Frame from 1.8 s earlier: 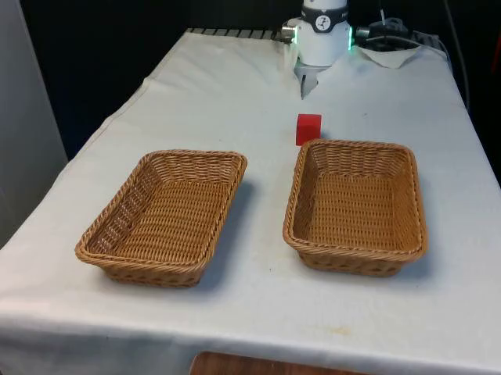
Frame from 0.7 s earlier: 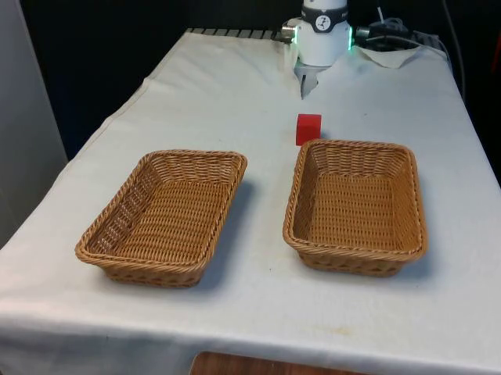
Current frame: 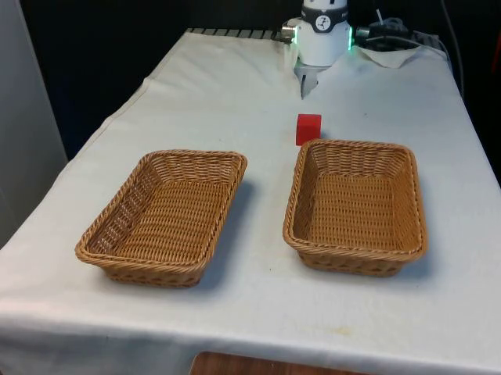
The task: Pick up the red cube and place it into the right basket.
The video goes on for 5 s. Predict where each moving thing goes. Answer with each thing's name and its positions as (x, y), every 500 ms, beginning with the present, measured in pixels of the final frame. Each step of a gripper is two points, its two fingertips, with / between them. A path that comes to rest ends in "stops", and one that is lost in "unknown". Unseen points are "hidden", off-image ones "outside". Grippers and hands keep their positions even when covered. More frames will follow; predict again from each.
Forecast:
red cube: (308, 130) (308, 130) (308, 130) (308, 130) (308, 130) (308, 130) (308, 130) (308, 130) (308, 130) (309, 128) (309, 117)
black two-finger gripper: outside (286, 27)/(337, 33) (290, 41)/(340, 46) (294, 59)/(344, 62) (298, 78)/(348, 79) (299, 95)/(348, 95) (296, 107)/(344, 109) (289, 115)/(336, 120) (280, 118)/(325, 126) (284, 125)/(327, 133) (288, 116)/(326, 123)

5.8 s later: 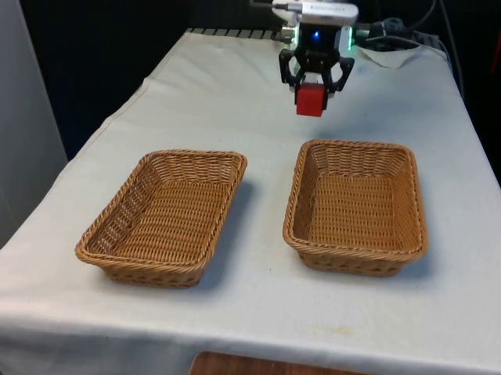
red cube: (311, 100) (308, 87) (299, 73) (272, 74) (245, 75) (224, 100) (204, 127) (186, 151) (186, 175) (187, 187) (188, 192)
black two-finger gripper: (296, 102)/(325, 107) (294, 90)/(323, 95) (283, 76)/(315, 82) (256, 76)/(288, 84) (229, 77)/(261, 86) (207, 102)/(241, 111) (187, 127)/(220, 138) (170, 151)/(204, 162) (169, 174)/(203, 186) (170, 186)/(204, 198) (163, 185)/(212, 198)

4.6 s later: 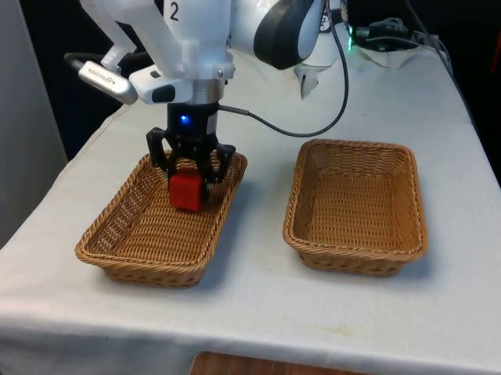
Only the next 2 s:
black two-finger gripper: (171, 188)/(204, 200) (160, 184)/(214, 198) (166, 156)/(221, 168) (171, 128)/(228, 139) (175, 105)/(234, 116)

